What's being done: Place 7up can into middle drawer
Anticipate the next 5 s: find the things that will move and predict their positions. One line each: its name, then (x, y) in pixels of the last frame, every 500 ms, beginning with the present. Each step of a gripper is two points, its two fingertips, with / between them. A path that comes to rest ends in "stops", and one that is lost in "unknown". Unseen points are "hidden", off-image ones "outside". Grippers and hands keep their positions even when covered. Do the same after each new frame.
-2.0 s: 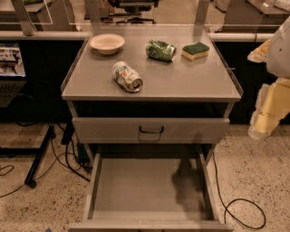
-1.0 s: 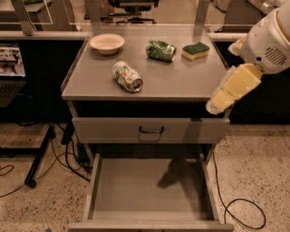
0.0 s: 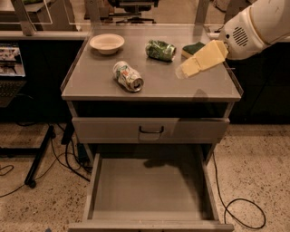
white and green 7up can: (128, 77) (128, 77) (128, 77) (128, 77) (128, 77) (128, 77) (128, 77) (128, 77) (128, 77) (123, 76) (118, 75)
robot gripper: (178, 74)/(207, 31) (156, 77)/(188, 44) (129, 79)/(161, 50) (109, 81)/(140, 52) (111, 82)/(141, 54) (98, 83)/(124, 58) (86, 82)/(111, 58) (87, 84)/(110, 61) (89, 86)/(110, 64) (93, 88)/(110, 66) (97, 90)/(109, 68)

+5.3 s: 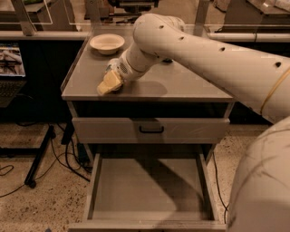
white and green 7up can: (115, 74) (113, 74) (111, 74) (109, 69) (113, 71) (123, 77) (139, 87) (151, 97) (155, 108) (156, 121) (157, 138)
robot gripper: (100, 92)/(109, 69) (104, 90)/(109, 72) (107, 88)/(110, 75) (108, 86)/(111, 72) (116, 89)/(118, 75) (129, 96)/(132, 80) (147, 107)/(150, 89) (160, 120)/(163, 100) (161, 131)/(164, 112) (161, 143)/(163, 126) (160, 159)/(162, 144)

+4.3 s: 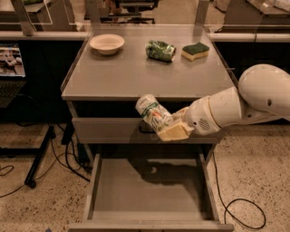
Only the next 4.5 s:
white and green 7up can: (156, 115) (157, 133) (158, 150) (158, 164) (158, 170) (157, 175) (157, 177) (157, 178) (155, 181) (152, 184)
robot gripper: (161, 137)/(164, 120) (160, 153)/(163, 138) (159, 170)/(162, 156) (158, 182)/(161, 170) (158, 187)/(160, 176) (157, 191)/(160, 180) (157, 192)/(159, 181) (157, 192)/(159, 182) (154, 193)/(157, 179) (152, 193)/(155, 177)

